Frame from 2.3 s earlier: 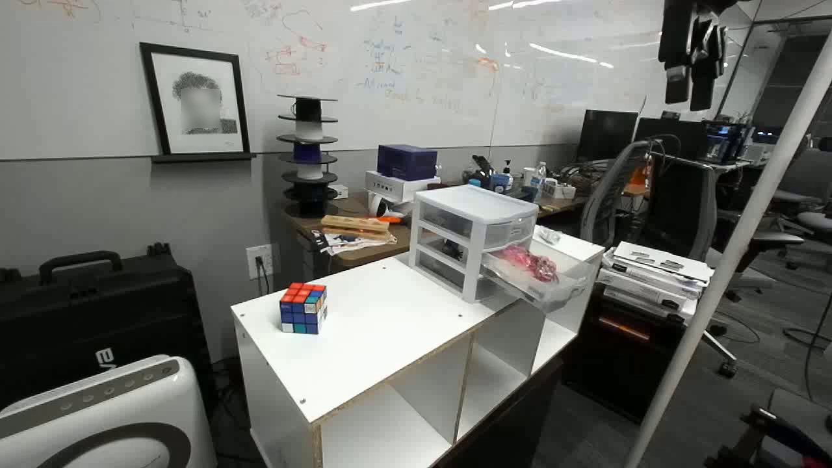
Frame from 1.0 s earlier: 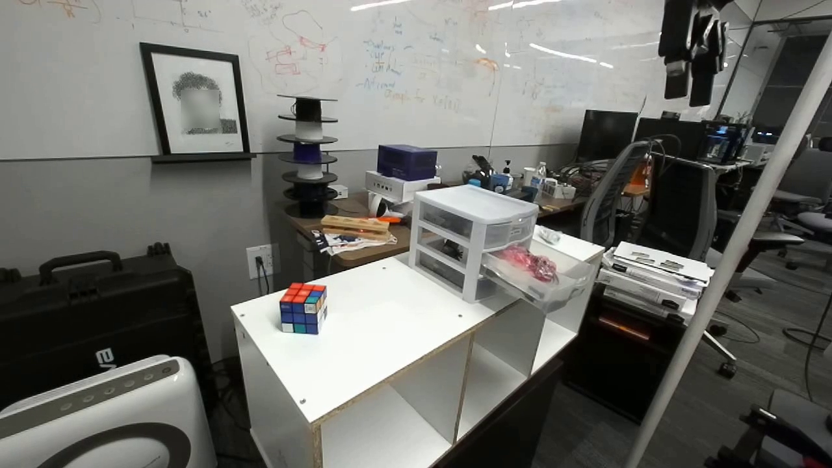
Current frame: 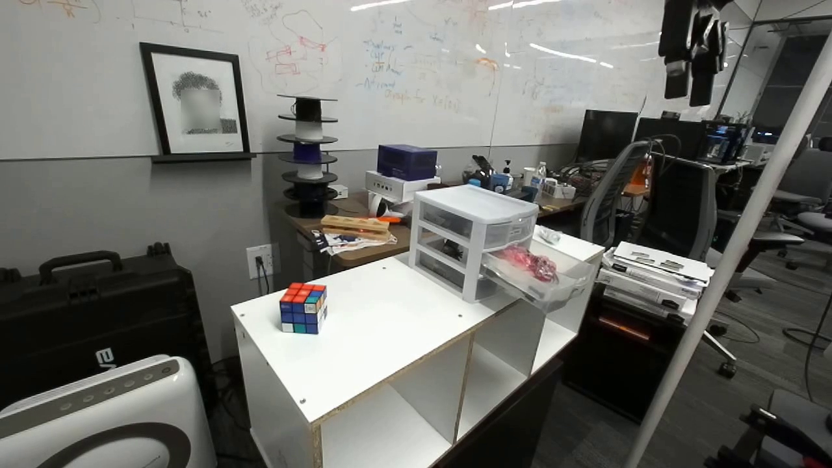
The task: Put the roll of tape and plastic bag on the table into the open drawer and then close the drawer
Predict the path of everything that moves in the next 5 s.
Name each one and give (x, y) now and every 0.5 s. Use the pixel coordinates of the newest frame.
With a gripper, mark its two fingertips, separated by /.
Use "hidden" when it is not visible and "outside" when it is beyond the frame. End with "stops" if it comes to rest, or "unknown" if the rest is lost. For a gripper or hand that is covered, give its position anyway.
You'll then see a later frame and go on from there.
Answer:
gripper: (700, 105)/(678, 99) (696, 113)/(672, 108) (663, 137)/(629, 135) (623, 168)/(584, 171) (599, 181)/(562, 184) (565, 198)/(529, 196) (547, 215)/(513, 211) (534, 229)/(501, 225) (528, 248)/(495, 244) (522, 252)/(497, 250) (526, 250)/(505, 249)

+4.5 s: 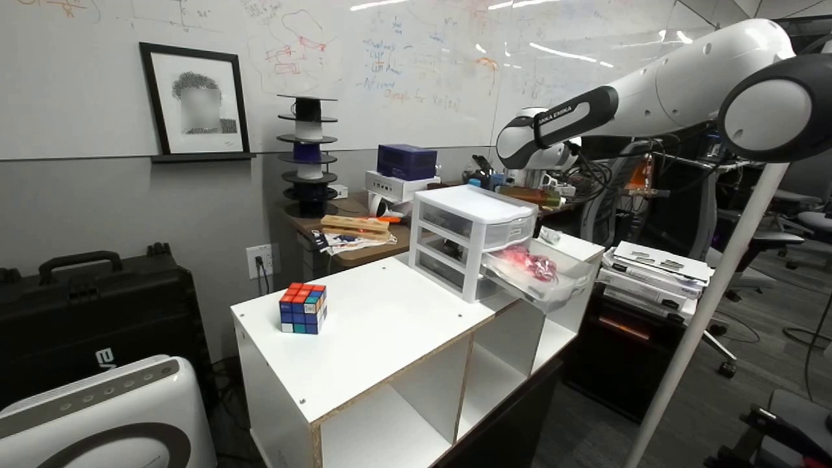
roll of white tape: hidden hidden hidden (560, 191) (597, 178) (620, 177) (634, 182) (556, 223) (536, 240) (546, 246) (553, 255)
gripper: (523, 253)/(497, 250) (525, 250)/(505, 249) (537, 226)/(514, 225) (571, 192)/(546, 193) (609, 178)/(584, 181) (632, 180)/(612, 185) (636, 182)/(619, 188) (555, 225)/(535, 231) (536, 235)/(515, 241) (543, 241)/(522, 248) (569, 256)/(549, 264)

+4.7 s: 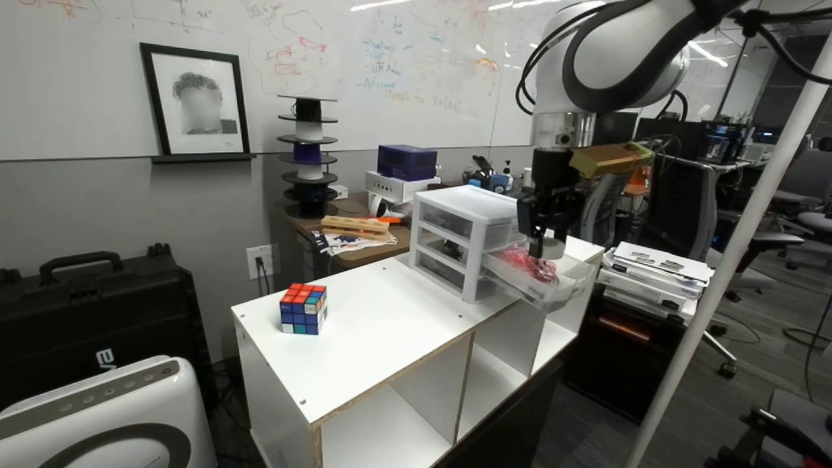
roll of white tape: (550, 248) (556, 261) (562, 273) stops
gripper: (557, 249)/(536, 256) (570, 258)/(550, 265) (572, 256)/(548, 265) (571, 239)/(538, 249) (625, 230)/(591, 238) (687, 223)/(649, 223) (672, 205)/(633, 198) (652, 198)/(615, 192) (633, 202)/(599, 197) (591, 207)/(560, 204) (582, 230)/(552, 230)

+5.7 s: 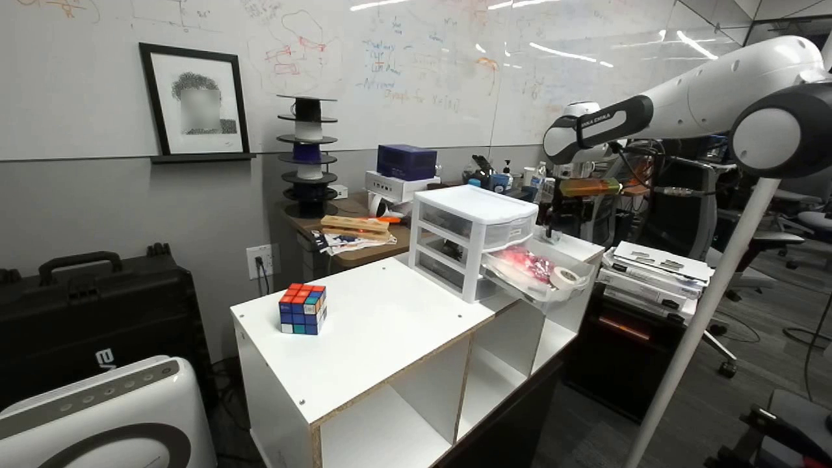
small clear plastic bag: (545, 235) hidden hidden hidden hidden (533, 199) (557, 198) (583, 211) (612, 256) (597, 253) (589, 248)
gripper: (577, 235)/(551, 237) (560, 242)/(551, 244) (552, 244)/(550, 244) (536, 222)/(534, 222) (529, 215)/(527, 216) (543, 202)/(541, 202) (568, 191)/(565, 192) (615, 217)/(613, 219) (643, 263)/(641, 265) (620, 262)/(619, 264) (611, 259)/(609, 261)

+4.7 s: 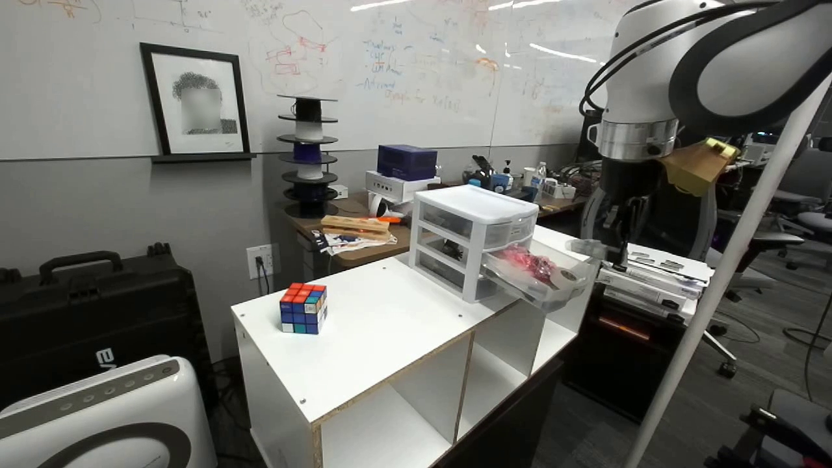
small clear plastic bag: (593, 250) (587, 247) (584, 246) (581, 246) (581, 247) (581, 247) (577, 244) (561, 238) (547, 254) (549, 259) (551, 262)
gripper: (616, 259)/(614, 261) (608, 258)/(607, 260) (603, 259)/(601, 260) (602, 259)/(600, 260) (602, 262)/(600, 263) (603, 262)/(600, 263) (602, 262)/(599, 263) (576, 249)/(573, 250) (564, 263)/(561, 265) (572, 255)/(556, 267) (588, 247)/(563, 267)

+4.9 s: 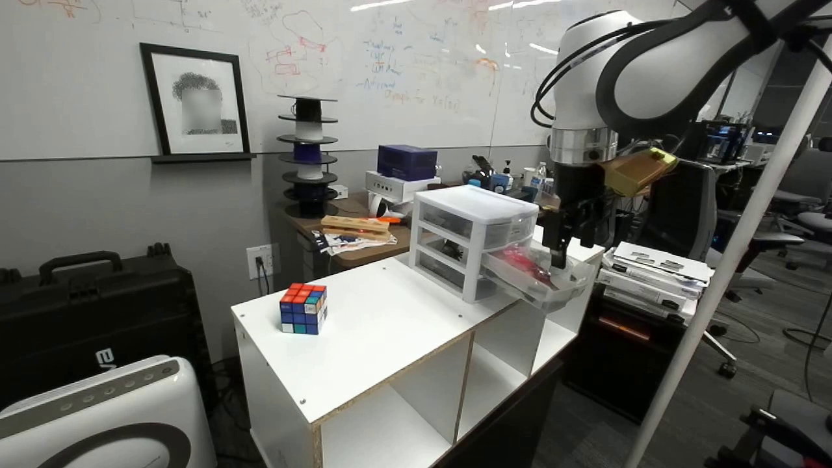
roll of white tape: (564, 279) (564, 279) (564, 279) (564, 279) (564, 279) (563, 279) (556, 277) (550, 275) (542, 270) (533, 264) (533, 264)
small clear plastic bag: (551, 261) (553, 264) (553, 264) (553, 264) (552, 264) (551, 264) (545, 264) (540, 264) (532, 262) (523, 256) (523, 256)
clear plastic drawer: (534, 273) (534, 273) (534, 273) (534, 273) (534, 273) (533, 273) (527, 271) (521, 269) (512, 265) (503, 257) (503, 257)
gripper: (585, 247)/(559, 266) (626, 258)/(605, 284) (642, 274)/(625, 300) (624, 301)/(618, 312) (604, 298)/(603, 299) (596, 288)/(595, 290) (591, 292)/(589, 293) (576, 300)/(574, 301) (575, 295)/(572, 296) (566, 223)/(564, 224) (559, 225)/(557, 225)

